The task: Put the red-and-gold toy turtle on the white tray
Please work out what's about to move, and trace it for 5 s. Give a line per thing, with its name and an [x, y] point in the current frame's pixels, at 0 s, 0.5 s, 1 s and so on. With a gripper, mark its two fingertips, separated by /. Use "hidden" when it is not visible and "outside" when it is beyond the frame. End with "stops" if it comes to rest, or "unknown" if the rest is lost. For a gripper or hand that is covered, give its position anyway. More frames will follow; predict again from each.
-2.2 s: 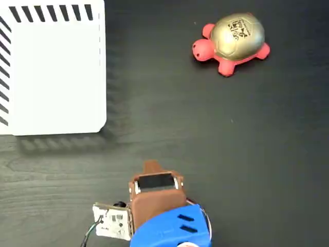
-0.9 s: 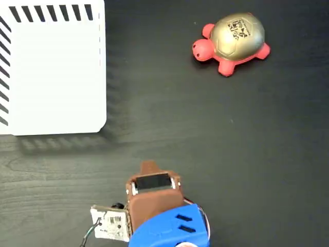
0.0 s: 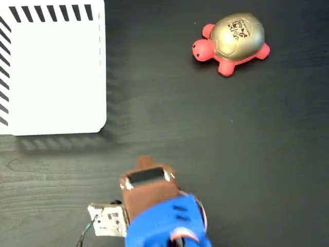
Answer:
robot gripper: [144, 157]/[145, 162] [145, 128]/[146, 133] [162, 95]/[164, 100] [189, 60]/[191, 66] [221, 26]/[227, 44] [230, 11]/[240, 48] [234, 7]/[246, 55] [234, 6]/[247, 59] [235, 6]/[249, 61] [235, 6]/[250, 63] [232, 7]/[248, 63]

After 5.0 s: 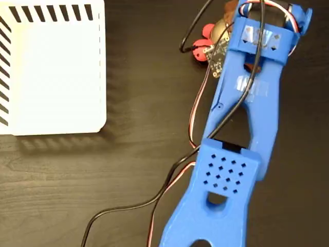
red-and-gold toy turtle: [233, 42] [233, 42] [233, 43] [234, 42] [238, 34] [223, 14] [131, 21] [55, 37] [33, 49] [29, 56] [29, 58]
robot gripper: [232, 7]/[248, 63] [232, 13]/[246, 62] [232, 18]/[245, 61] [232, 21]/[244, 59] [236, 13]/[246, 51] [224, 0]/[232, 34] [132, 6]/[140, 41] [54, 17]/[65, 56] [32, 30]/[43, 67] [29, 38]/[39, 74] [28, 39]/[39, 76]

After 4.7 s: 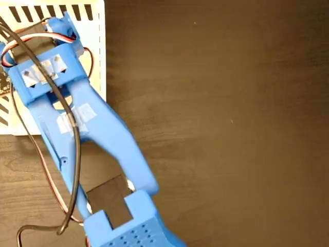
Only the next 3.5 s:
red-and-gold toy turtle: [29, 58] [30, 58] [40, 59] [54, 59] [59, 59] stops
robot gripper: [28, 40]/[39, 76] [30, 38]/[40, 76] [35, 34]/[45, 78] [37, 34]/[46, 77] [56, 35]/[67, 76] [105, 72]/[113, 99] [141, 128]/[144, 140] [149, 155]/[150, 161]

